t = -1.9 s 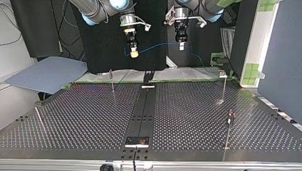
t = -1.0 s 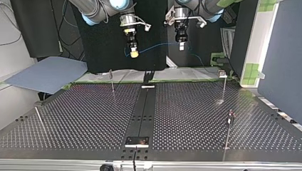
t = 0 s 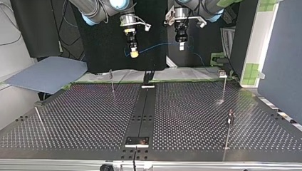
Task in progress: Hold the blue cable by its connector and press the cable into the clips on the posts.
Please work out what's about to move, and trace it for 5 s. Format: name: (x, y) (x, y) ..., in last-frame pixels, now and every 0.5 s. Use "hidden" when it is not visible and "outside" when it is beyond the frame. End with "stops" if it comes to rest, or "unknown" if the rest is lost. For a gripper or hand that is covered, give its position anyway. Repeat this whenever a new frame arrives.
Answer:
blue cable: (171, 44) (171, 44) (171, 44) (171, 44) (172, 42) (172, 42) (172, 41) (174, 39) (175, 48) (176, 61) (183, 70)
robot's left gripper: (182, 49) (182, 49) (182, 49) (182, 49) (182, 49) (181, 50) (180, 48) (185, 44) (190, 51) (195, 62) (205, 76)
robot's right gripper: (135, 54) (135, 54) (135, 54) (135, 54) (137, 50) (137, 50) (137, 50) (140, 52) (140, 64) (138, 76) (139, 87)

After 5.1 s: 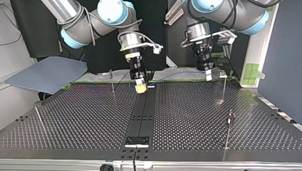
blue cable: (185, 72) (198, 76) (206, 88) (213, 96) (220, 103) (224, 107) (222, 111) (219, 115) (219, 119) (216, 118) (217, 117)
robot's left gripper: (209, 79) (220, 83) (237, 97) (248, 108) (251, 113) (259, 118) (251, 125) (252, 133) (259, 139) (251, 137) (250, 135)
robot's right gripper: (142, 88) (151, 92) (155, 98) (157, 101) (159, 104) (157, 106) (154, 110) (150, 112) (141, 127) (143, 127) (144, 126)

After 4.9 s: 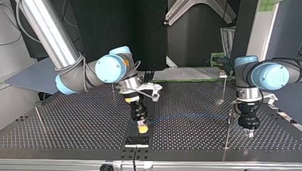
robot's left gripper: (250, 135) (245, 128) (237, 112) (231, 96) (242, 99) (231, 97) (229, 97) (232, 101) (234, 102) (239, 99) (236, 99)

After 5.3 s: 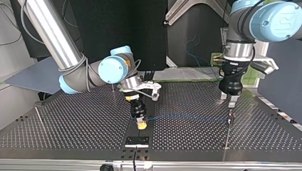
robot's left gripper: (228, 102) (210, 111) (194, 118) (212, 124) (212, 127) (210, 128) (210, 128) (211, 128) (210, 128) (209, 127) (207, 125)

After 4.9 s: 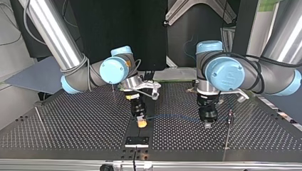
blue cable: (215, 121) (212, 114) (209, 109) (205, 100) (201, 96) (200, 94) (199, 93) (198, 91) (196, 93) (193, 93) (191, 90)
robot's left gripper: (208, 126) (201, 117) (192, 106) (183, 96) (176, 87) (169, 82) (165, 76) (162, 70) (157, 64) (148, 60) (140, 61)
robot's right gripper: (143, 120) (142, 113) (141, 101) (138, 93) (135, 86) (131, 79) (126, 71) (122, 59) (114, 54) (105, 56) (99, 61)

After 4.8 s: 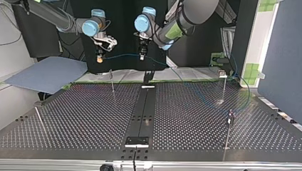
blue cable: (192, 90) (190, 89) (187, 87) (186, 87) (186, 86) (185, 86) (185, 86) (186, 86) (186, 85) (186, 87) (186, 90)
robot's left gripper: (142, 59) (137, 60) (133, 61) (128, 65) (124, 67) (124, 72) (123, 69) (122, 71) (118, 68) (117, 72) (124, 80)
robot's right gripper: (102, 59) (98, 62) (94, 64) (87, 68) (86, 73) (83, 75) stops

